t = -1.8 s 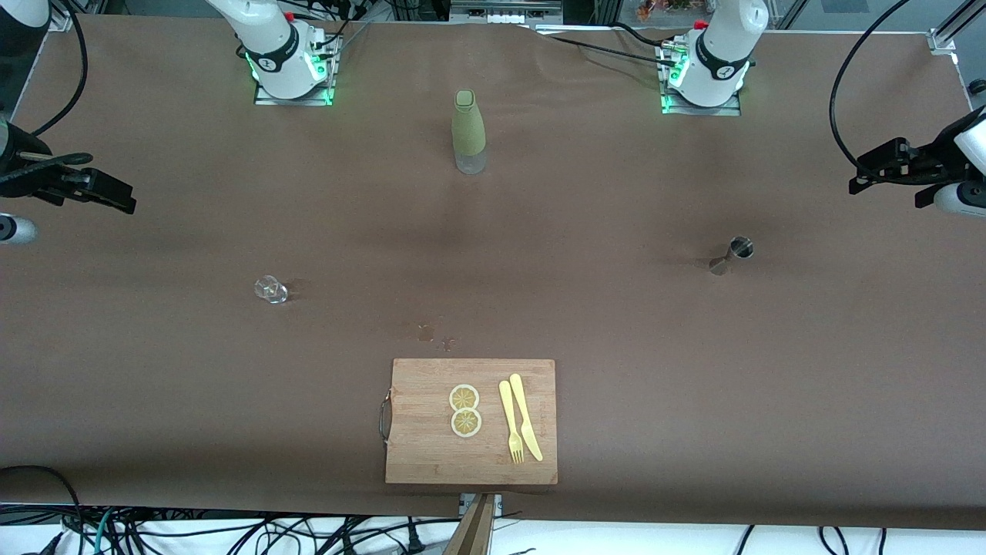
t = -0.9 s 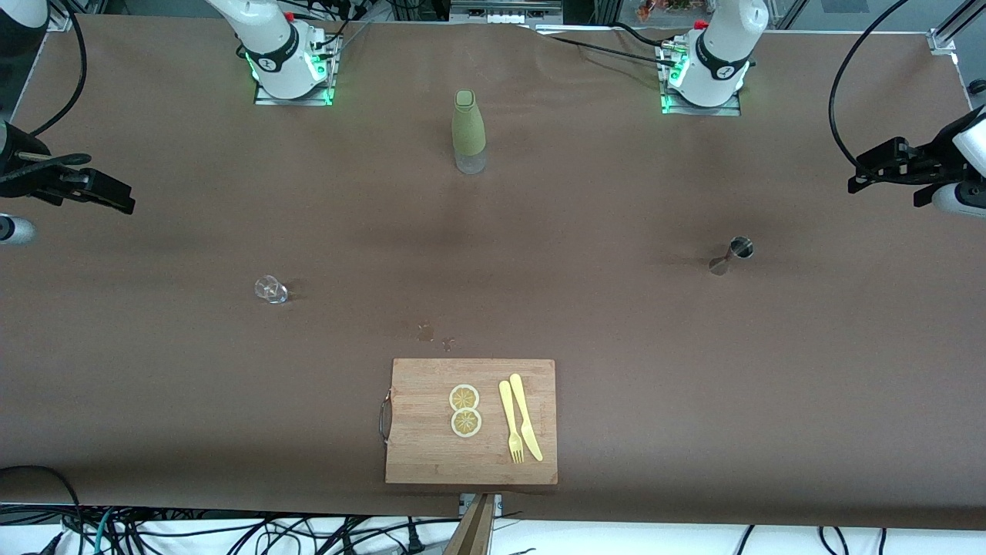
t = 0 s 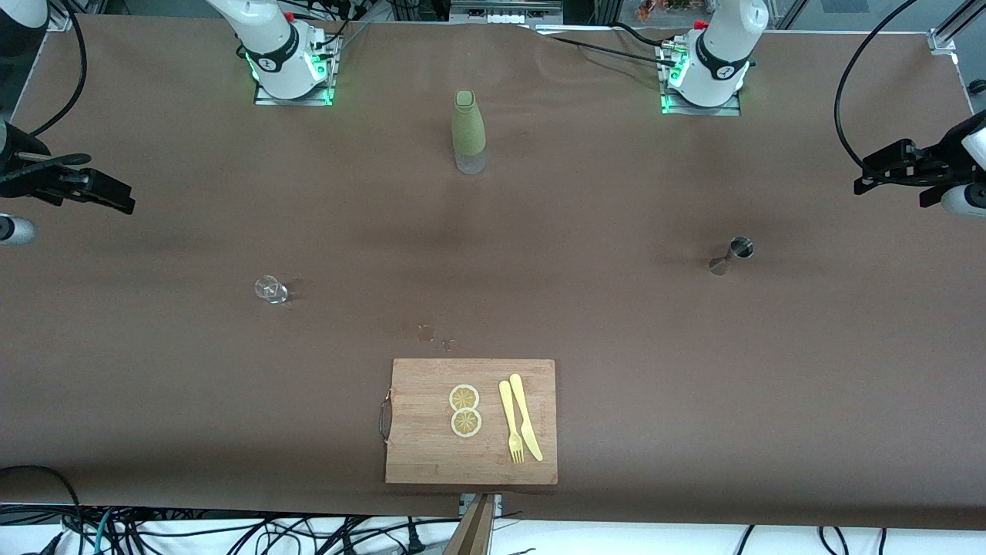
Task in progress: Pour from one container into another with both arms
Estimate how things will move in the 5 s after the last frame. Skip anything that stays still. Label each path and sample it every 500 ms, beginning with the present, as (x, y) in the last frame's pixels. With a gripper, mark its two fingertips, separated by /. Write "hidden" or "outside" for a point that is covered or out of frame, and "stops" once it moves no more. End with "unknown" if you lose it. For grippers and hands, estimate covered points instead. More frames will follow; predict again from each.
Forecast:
robot's left gripper: (857, 188)/(918, 199) (856, 188)/(916, 199) (856, 190)/(916, 200) (858, 191)/(917, 201) (853, 200)/(900, 227) (835, 232)/(852, 272) (793, 257)/(794, 300) (755, 262)/(752, 300) (729, 248)/(721, 284) (727, 247)/(719, 276) (728, 247)/(722, 271)
robot's right gripper: (70, 201)/(134, 209) (70, 201)/(134, 209) (70, 201)/(134, 209) (70, 201)/(134, 209) (78, 211)/(140, 217) (118, 238)/(173, 240) (112, 305)/(150, 274) (180, 324)/(194, 283) (229, 321)/(231, 280) (263, 320)/(261, 281) (277, 318)/(275, 279)

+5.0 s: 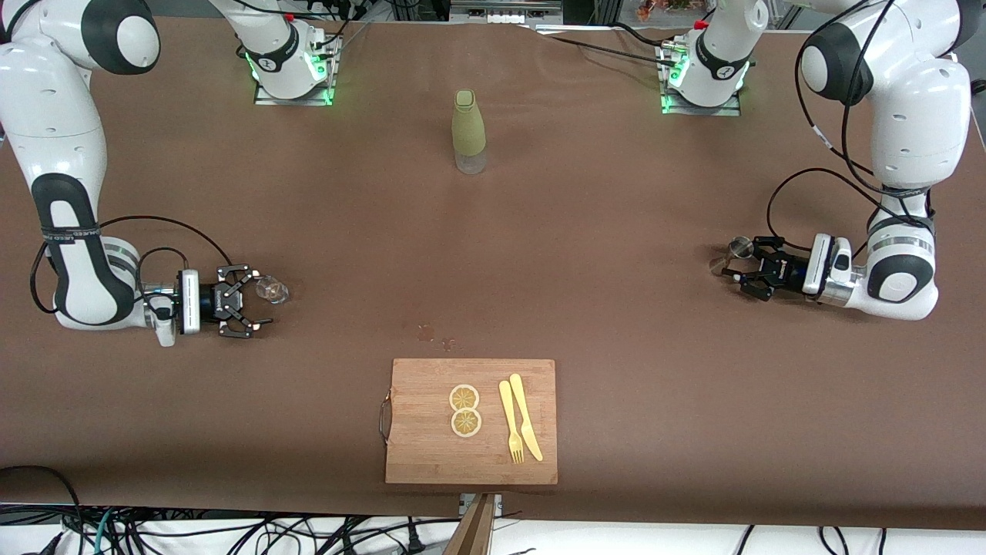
small clear glass: (271, 290) (272, 290) (275, 288) (276, 287) (276, 287) (276, 288) (276, 288) (276, 288) (289, 290) (312, 290) (350, 295)
metal jigger: (732, 256) (732, 256) (732, 256) (731, 258) (733, 260) (729, 259) (694, 269) (637, 283) (572, 284) (509, 289) (485, 292)
robot's left gripper: (728, 247)/(722, 271) (727, 249)/(722, 267) (725, 253)/(722, 264) (724, 256)/(722, 265) (727, 259)/(725, 267) (724, 256)/(722, 265) (690, 264)/(688, 273) (634, 279)/(632, 288) (571, 279)/(569, 289) (512, 286)/(511, 295) (485, 288)/(485, 298)
robot's right gripper: (277, 318)/(276, 279) (293, 305)/(289, 266) (300, 301)/(295, 262) (302, 297)/(298, 266) (301, 294)/(299, 273) (303, 295)/(301, 276) (303, 297)/(301, 277) (304, 293)/(303, 281) (318, 290)/(317, 281) (341, 289)/(340, 281) (374, 299)/(373, 292)

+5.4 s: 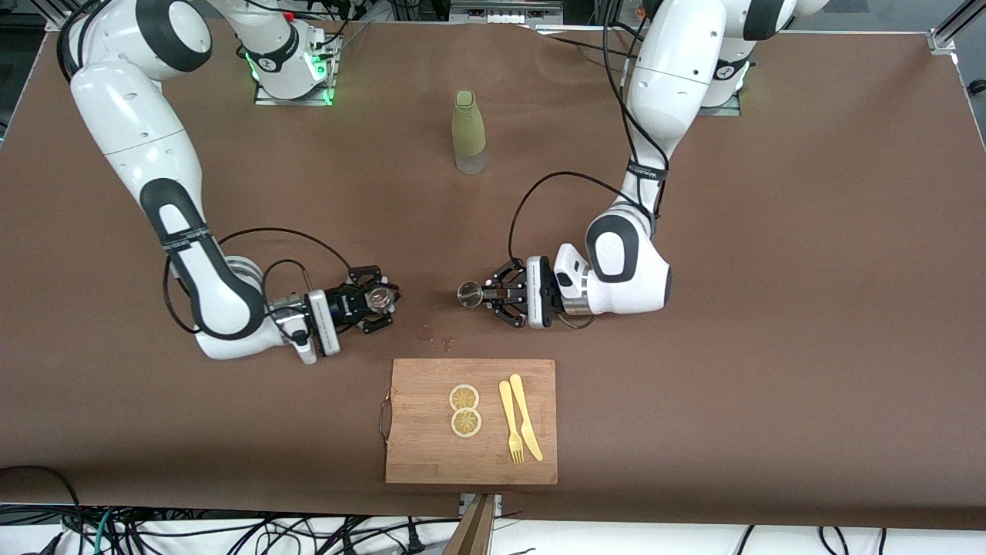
small clear glass: (380, 299) (397, 281) (409, 268) (412, 268) (416, 267) (421, 266) (424, 265) (424, 265) (425, 266) (425, 266) (412, 273)
metal jigger: (470, 294) (458, 295) (448, 295) (441, 290) stops
robot's left gripper: (476, 290)/(477, 300) (463, 290)/(465, 300) (456, 291)/(458, 301) (450, 287)/(452, 297) stops
robot's right gripper: (408, 292)/(406, 285) (425, 272)/(423, 265) (431, 253)/(429, 247) (433, 255)/(431, 248) (437, 250)/(435, 244) (441, 249)/(439, 242) (443, 247)/(442, 241) (443, 247)/(442, 242) (446, 248)/(445, 242) (445, 247)/(444, 241) (437, 255)/(435, 249)

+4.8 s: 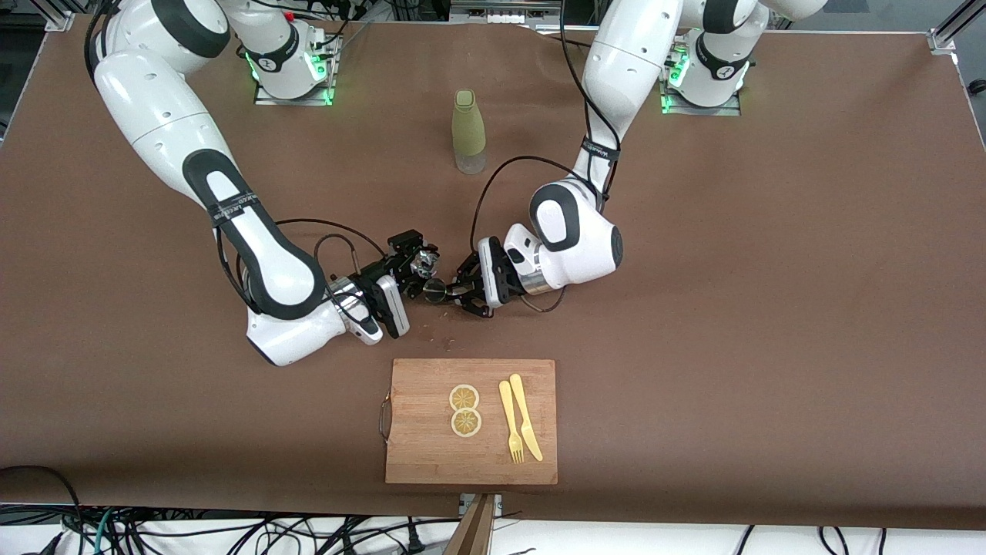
small clear glass: (424, 265) (392, 283) (313, 310) (283, 310) (279, 300) (273, 298) stops
metal jigger: (436, 290) (443, 293) (489, 299) (567, 280) (637, 261) (679, 261) (722, 261) (735, 264) (741, 267) stops
robot's left gripper: (445, 291)/(446, 300) (449, 294)/(451, 303) (491, 299)/(490, 309) (576, 273)/(572, 282) (638, 255)/(633, 264) (676, 255)/(672, 264) (719, 258)/(716, 266) (731, 261)/(729, 269) (737, 267)/(735, 275) (738, 268)/(736, 278) (771, 263)/(764, 296)
robot's right gripper: (443, 250)/(442, 243) (415, 271)/(413, 264) (343, 305)/(341, 298) (312, 308)/(311, 301) (310, 300)/(309, 293) (301, 299)/(299, 290) (290, 309)/(284, 279) (250, 315)/(243, 276) (199, 325)/(195, 281) (173, 325)/(175, 281) (168, 307)/(188, 270)

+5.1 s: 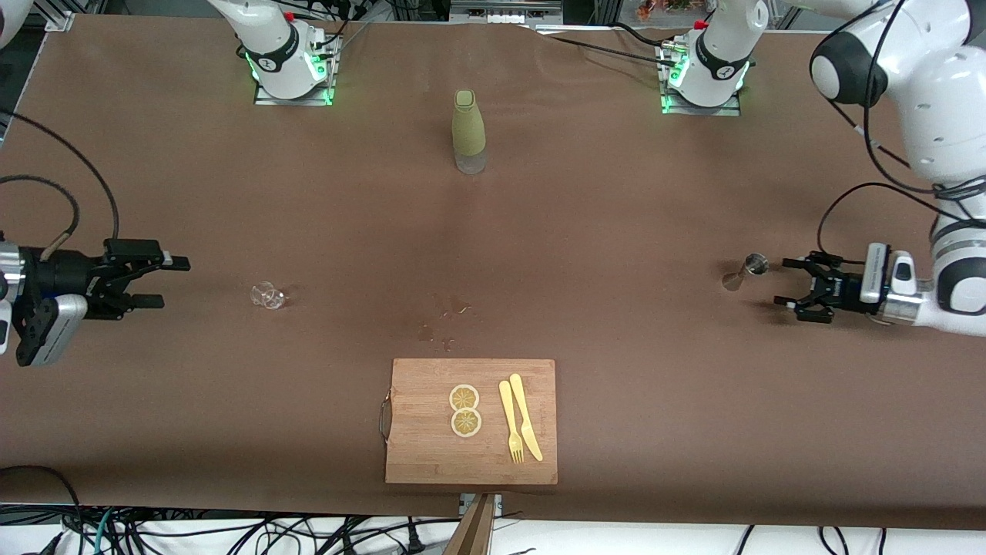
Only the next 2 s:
robot's left gripper: (782, 264)/(775, 299) (857, 262)/(848, 300) (923, 220)/(923, 275) (913, 171)/(952, 223) (843, 174)/(902, 198)
robot's right gripper: (169, 299)/(194, 266) (161, 250)/(206, 239) (110, 210)/(166, 205) (27, 196)/(93, 194) (3, 173)/(73, 174)

